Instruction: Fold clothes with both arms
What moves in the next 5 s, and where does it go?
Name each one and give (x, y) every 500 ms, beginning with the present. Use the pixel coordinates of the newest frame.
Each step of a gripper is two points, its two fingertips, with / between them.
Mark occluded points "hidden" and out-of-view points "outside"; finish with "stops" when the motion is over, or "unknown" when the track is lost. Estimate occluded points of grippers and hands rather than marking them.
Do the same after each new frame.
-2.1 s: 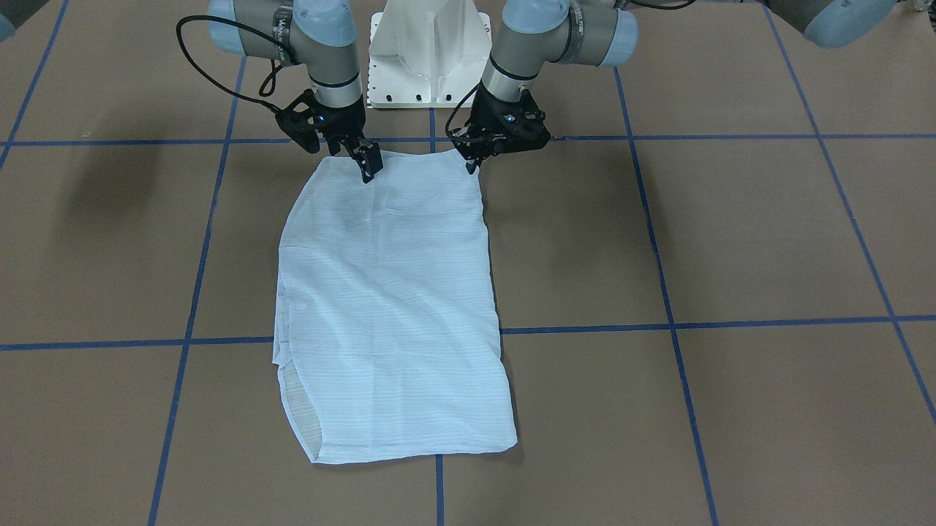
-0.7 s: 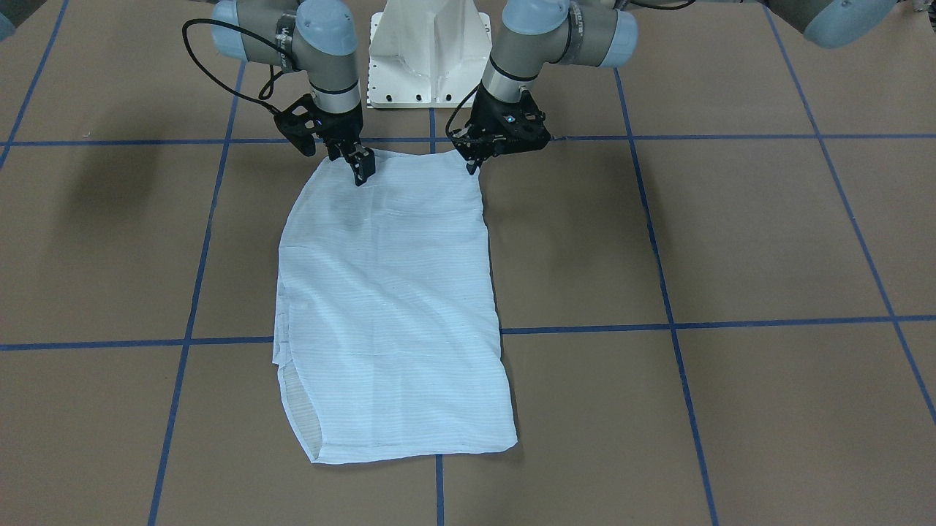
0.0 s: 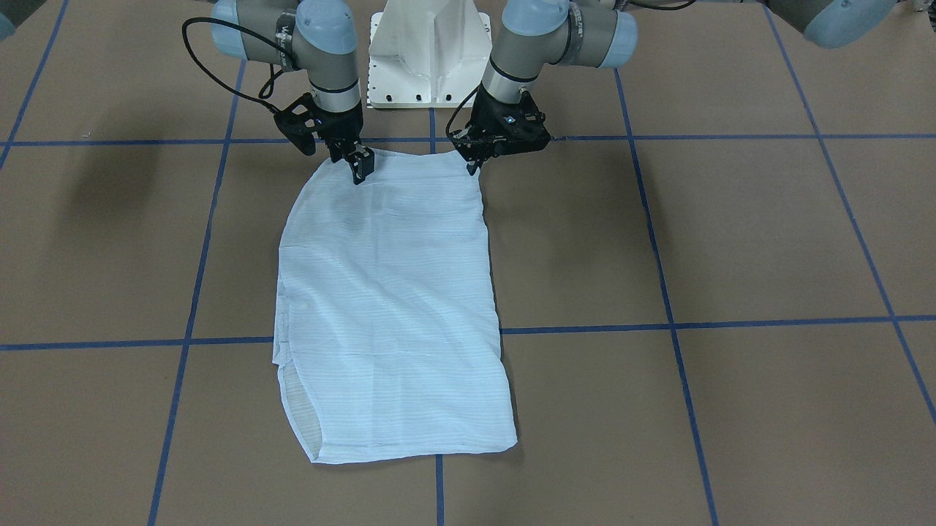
light blue garment: (392, 314) (391, 311) (390, 307) (390, 304) (399, 282) (414, 252) (418, 251) (422, 250) (424, 253) (424, 263) (424, 264)
robot's left gripper: (471, 173)/(471, 173) (472, 174)/(471, 174) (471, 174)/(471, 174) (468, 169)/(468, 169) (462, 128)/(462, 128) (459, 76)/(459, 76) (469, 52)/(468, 52) (472, 128)/(472, 128) (501, 204)/(501, 204) (494, 257)/(494, 257) (500, 278)/(500, 278)
robot's right gripper: (358, 182)/(338, 163) (358, 178)/(341, 162) (351, 169)/(349, 167) (355, 164)/(355, 163) (364, 147)/(363, 147) (388, 96)/(388, 95) (399, 67)/(399, 66) (384, 128)/(383, 127) (379, 205)/(378, 205) (369, 241)/(369, 241) (382, 271)/(381, 270)

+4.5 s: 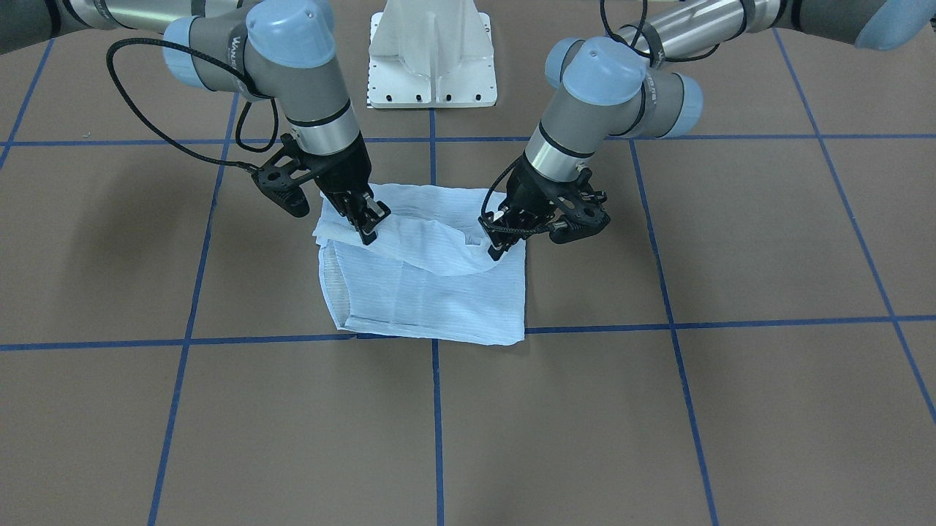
robot's left gripper: (494, 258)/(494, 258) (500, 279)/(500, 279) (499, 290)/(499, 290) (546, 308)/(517, 320) (588, 308)/(545, 320) (617, 310)/(574, 321) (623, 312)/(580, 322) (625, 312)/(582, 323) (625, 312)/(582, 323) (626, 311)/(583, 323) (638, 302)/(595, 310)
robot's right gripper: (369, 242)/(369, 242) (382, 271)/(381, 271) (379, 275)/(378, 274) (371, 290)/(348, 273) (415, 255)/(369, 240) (437, 237)/(387, 239) (445, 255)/(395, 260) (454, 268)/(405, 272) (462, 301)/(412, 302) (451, 354)/(395, 355) (429, 359)/(371, 362)

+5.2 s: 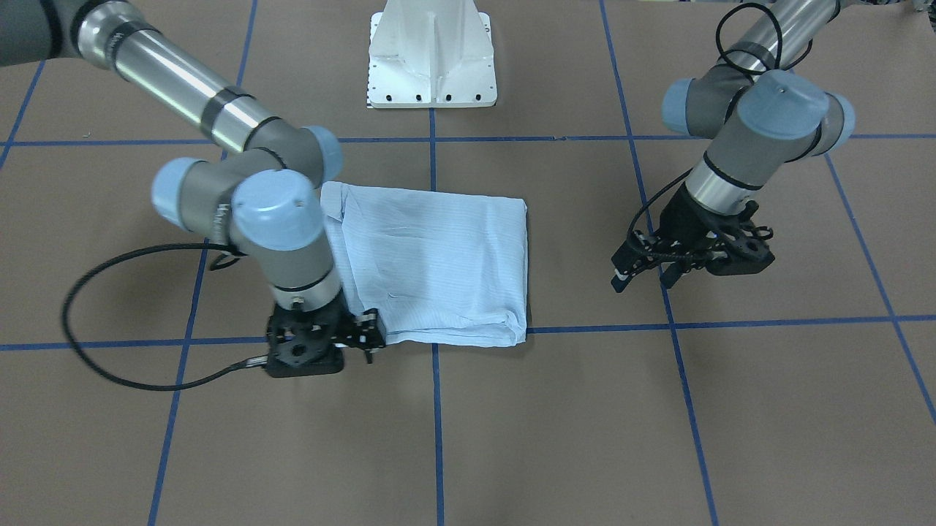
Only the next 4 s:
robot's left gripper: (662, 287)/(617, 290) (809, 281)/(753, 274) outside outside outside outside outside outside outside
robot's right gripper: (369, 359)/(309, 364) (136, 360)/(62, 376) outside outside outside outside outside outside outside

